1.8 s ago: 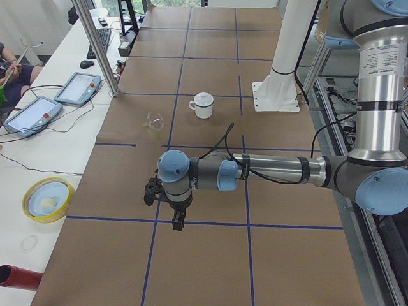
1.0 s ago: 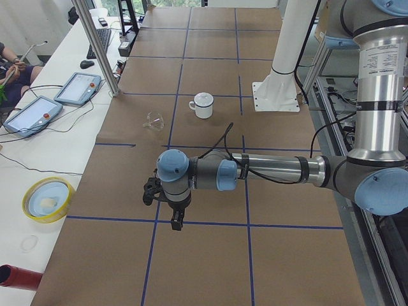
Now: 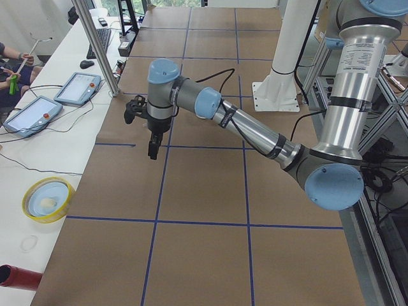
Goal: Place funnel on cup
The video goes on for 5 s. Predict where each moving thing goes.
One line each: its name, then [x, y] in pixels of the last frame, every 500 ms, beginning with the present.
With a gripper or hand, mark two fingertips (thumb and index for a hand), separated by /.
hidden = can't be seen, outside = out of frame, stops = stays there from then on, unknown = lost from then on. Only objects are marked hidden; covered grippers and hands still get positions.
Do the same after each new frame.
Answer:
white round lid: hidden [203, 99] [203, 99] [203, 99] [203, 99] [203, 99] [203, 99] [203, 99] [203, 102] [202, 108] [201, 114]
human hand on the left: [14, 78]/[15, 82] [14, 74]/[14, 79] [14, 71]/[14, 76] stops
human hand on the right: [27, 56]/[29, 60] [25, 59]/[27, 63] [21, 62]/[23, 66] [18, 65]/[19, 69] [19, 64]/[21, 68] [20, 62]/[22, 66] [21, 61]/[23, 65] [19, 62]/[21, 66] stops
robot's left gripper: [154, 156]/[159, 139] [164, 118]/[168, 103] [181, 104]/[184, 92] [193, 98]/[196, 87] [201, 98]/[202, 87] [203, 99]/[204, 89] [202, 101]/[203, 91] [202, 100]/[202, 93] [203, 97]/[203, 93] [204, 91]/[204, 87] [201, 108]/[201, 104]

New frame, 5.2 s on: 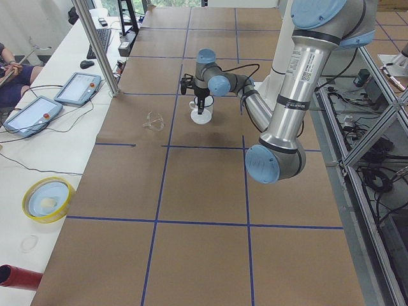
white round lid: [201, 116] [196, 133] stops
clear funnel: [154, 122] [154, 122] [154, 122] [154, 122] [154, 122] [154, 122] [154, 121] [155, 115] [156, 110] [165, 103] [183, 95]
robot's left gripper: [200, 115]/[200, 111] [195, 131]/[196, 127] [194, 136]/[196, 126] [187, 128]/[185, 115] [171, 111]/[163, 98] [159, 117]/[149, 106] [157, 121]/[147, 110] [153, 120]/[146, 112] [147, 108]/[146, 107] [155, 92]/[154, 90] [171, 79]/[170, 78]

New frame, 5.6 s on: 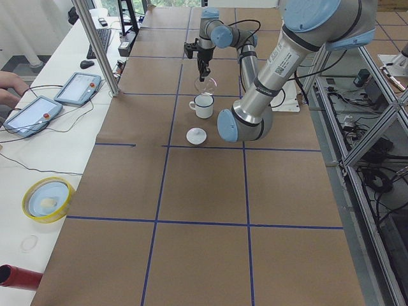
clear funnel: [205, 86] [207, 89] [208, 93] [207, 95] [205, 96] stops
robot's left gripper: [201, 82]/[201, 81] [207, 88]/[206, 87] [207, 89]/[206, 88] [205, 90]/[204, 86] [205, 90]/[202, 82] [197, 87]/[195, 76] [173, 108]/[176, 95] [158, 157]/[166, 141] [171, 202]/[179, 182] [183, 220]/[189, 197] [183, 224]/[188, 201]

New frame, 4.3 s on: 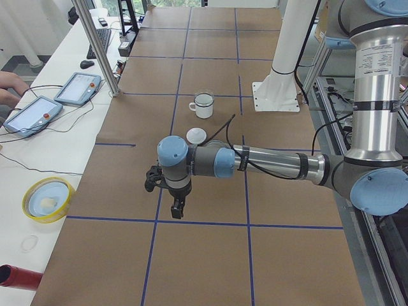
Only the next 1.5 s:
robot's left gripper: [180, 215]/[186, 193] [183, 223]/[188, 200] stops

